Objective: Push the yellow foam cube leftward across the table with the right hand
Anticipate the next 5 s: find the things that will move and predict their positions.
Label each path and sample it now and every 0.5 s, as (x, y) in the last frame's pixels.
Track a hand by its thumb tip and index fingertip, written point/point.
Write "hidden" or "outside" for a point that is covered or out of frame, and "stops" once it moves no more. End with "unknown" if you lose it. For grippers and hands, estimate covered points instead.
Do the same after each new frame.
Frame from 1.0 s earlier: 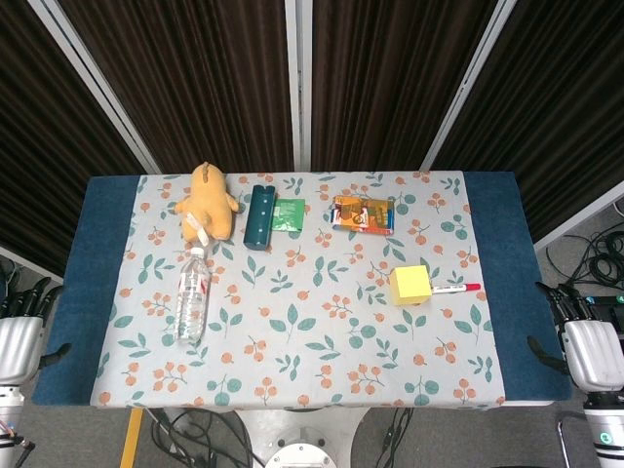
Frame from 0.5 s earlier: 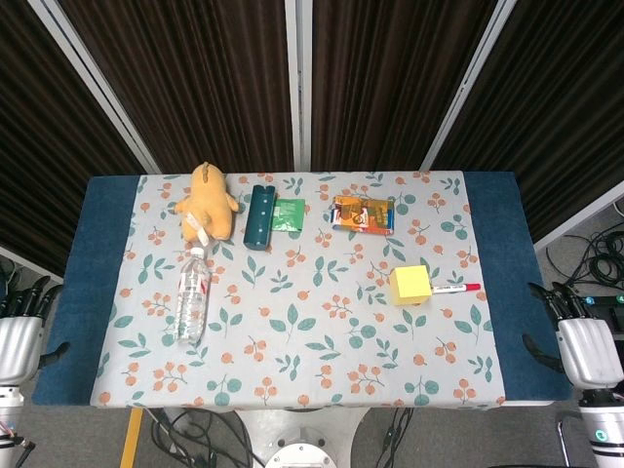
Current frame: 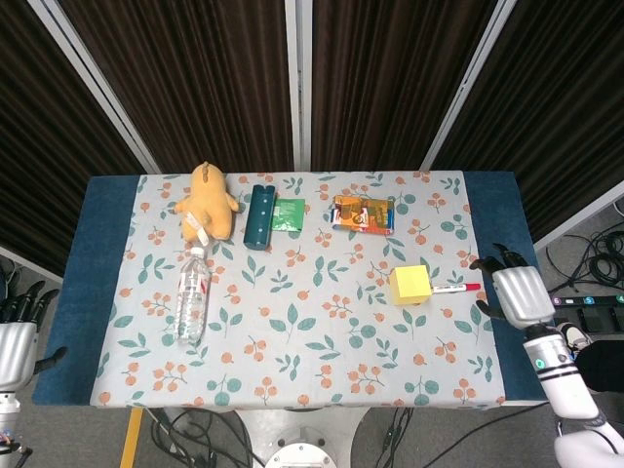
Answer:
yellow foam cube: (410, 285) (410, 285) (410, 285) (410, 285) (404, 285) (378, 295) (353, 308) (341, 313) (311, 320) (283, 326) (249, 327)
white marker with red cap: (454, 289) (454, 289) (454, 288) (454, 286) (448, 284) (418, 284) (393, 293) (385, 304) (354, 309) (325, 319) (290, 322)
right robot hand: (478, 302)/(471, 267) (449, 294)/(444, 272) (451, 296)/(447, 279) (452, 292)/(449, 281) (448, 288)/(445, 279) (421, 288)/(417, 279) (398, 296)/(392, 287) (390, 307)/(384, 298) (362, 312)/(353, 301) (332, 322)/(323, 309) (296, 324)/(286, 310)

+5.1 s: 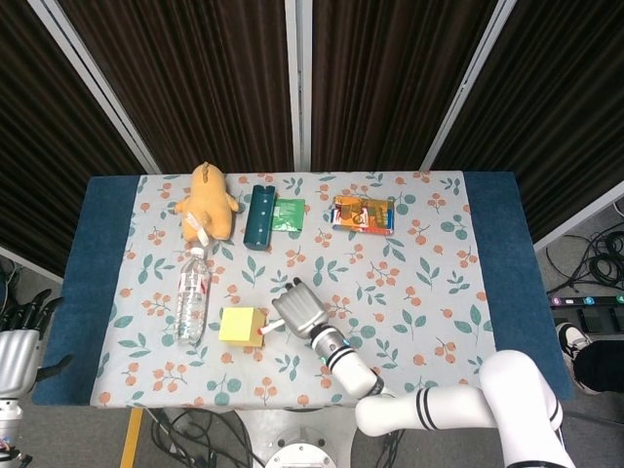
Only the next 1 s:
white marker with red cap: (283, 322) (298, 309) (345, 309)
right robot hand: (289, 324)/(278, 310) (306, 312)/(294, 296) (354, 307)/(342, 285)

